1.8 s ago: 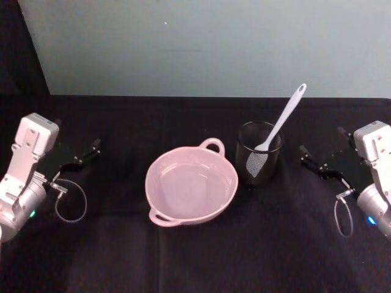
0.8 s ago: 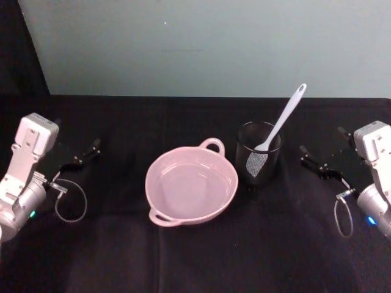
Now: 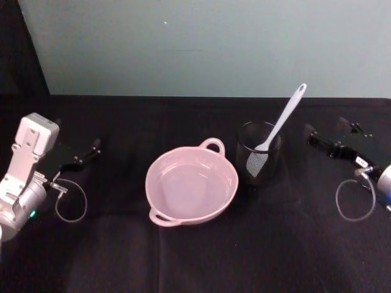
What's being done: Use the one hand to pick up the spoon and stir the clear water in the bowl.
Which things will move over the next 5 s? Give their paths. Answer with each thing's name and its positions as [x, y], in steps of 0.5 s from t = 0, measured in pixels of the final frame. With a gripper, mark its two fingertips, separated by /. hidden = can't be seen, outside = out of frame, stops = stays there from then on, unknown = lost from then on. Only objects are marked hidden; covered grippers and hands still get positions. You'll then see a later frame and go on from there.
white spatula spoon: [275, 132] [275, 132] [275, 132] [275, 132] [275, 132] [275, 132] [275, 132] [274, 132] [274, 131] [281, 113] [264, 86]
robot's right gripper: [305, 130]/[336, 123] [289, 119]/[314, 121] [277, 108]/[302, 112] [271, 104]/[296, 108] [268, 102]/[293, 106] [269, 101]/[294, 104] [272, 101]/[290, 104] [279, 102]/[285, 103] [281, 101]/[285, 102] [287, 82]/[291, 82] [280, 43]/[284, 42]

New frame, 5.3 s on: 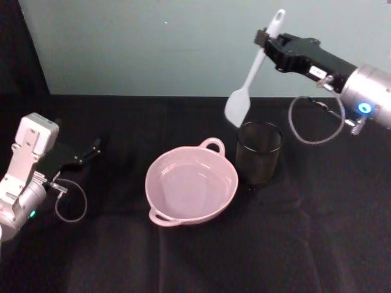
white spatula spoon: [254, 70] [209, 110] [195, 139] [189, 155] [179, 166] [173, 149] [190, 136] [188, 155] [186, 175] [189, 153] [191, 131]
robot's right gripper: [255, 39]/[259, 37] [204, 83]/[208, 80] [188, 116]/[191, 112] [183, 136]/[186, 132] [170, 148]/[173, 144] [163, 127]/[166, 123] [184, 109]/[187, 105] [196, 132]/[199, 128] [172, 154]/[175, 150] [156, 127]/[159, 124] [172, 100]/[176, 97]

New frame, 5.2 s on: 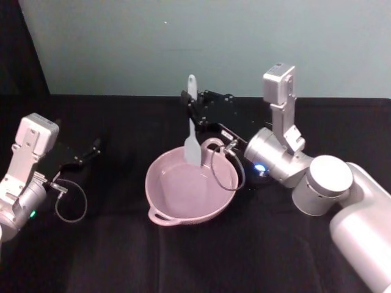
white spatula spoon: [192, 122] [194, 148] [191, 170] [170, 157] [181, 137] [190, 151] [188, 164] [174, 155] [182, 138] [202, 144] [196, 167]
robot's right gripper: [184, 96]/[188, 93] [196, 124]/[199, 121] [178, 147]/[182, 143] [158, 131]/[162, 128] [172, 112]/[175, 109] [190, 118]/[194, 115] [177, 143]/[181, 139] [159, 133]/[163, 129] [166, 109]/[170, 106] [188, 116]/[192, 113] [181, 143]/[184, 140]

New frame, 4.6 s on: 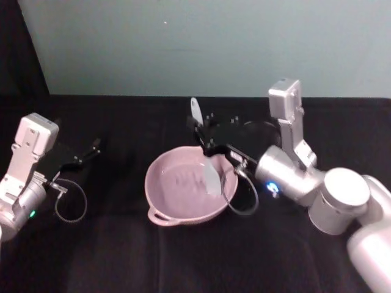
white spatula spoon: [206, 148] [192, 167] [175, 163] [177, 144] [184, 135] [200, 133] [216, 117] [233, 100] [258, 81] [283, 76] [277, 85]
robot's right gripper: [189, 123]/[192, 119] [176, 146]/[180, 142] [155, 138]/[158, 134] [156, 114]/[160, 111] [176, 104]/[180, 101] [184, 115]/[188, 112] [210, 89]/[214, 87] [235, 63]/[239, 62] [266, 42]/[270, 42] [292, 39]/[295, 40] [285, 51]/[288, 52]

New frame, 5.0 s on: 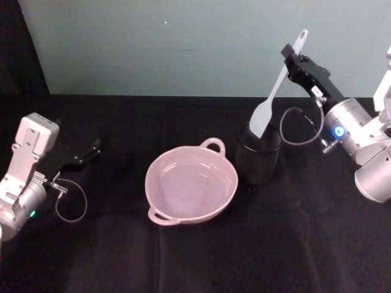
white spatula spoon: [277, 85] [273, 99] [272, 112] [273, 120] [273, 126] [271, 129] stops
robot's right gripper: [285, 51]/[288, 52] [279, 68]/[282, 69] [277, 79]/[280, 80] [283, 86]/[286, 87] [279, 94]/[283, 95] [278, 97]/[281, 98] [276, 96]/[282, 97] [270, 93]/[286, 97] [271, 93]/[294, 97] [288, 98]/[310, 101] [318, 99]/[343, 101]

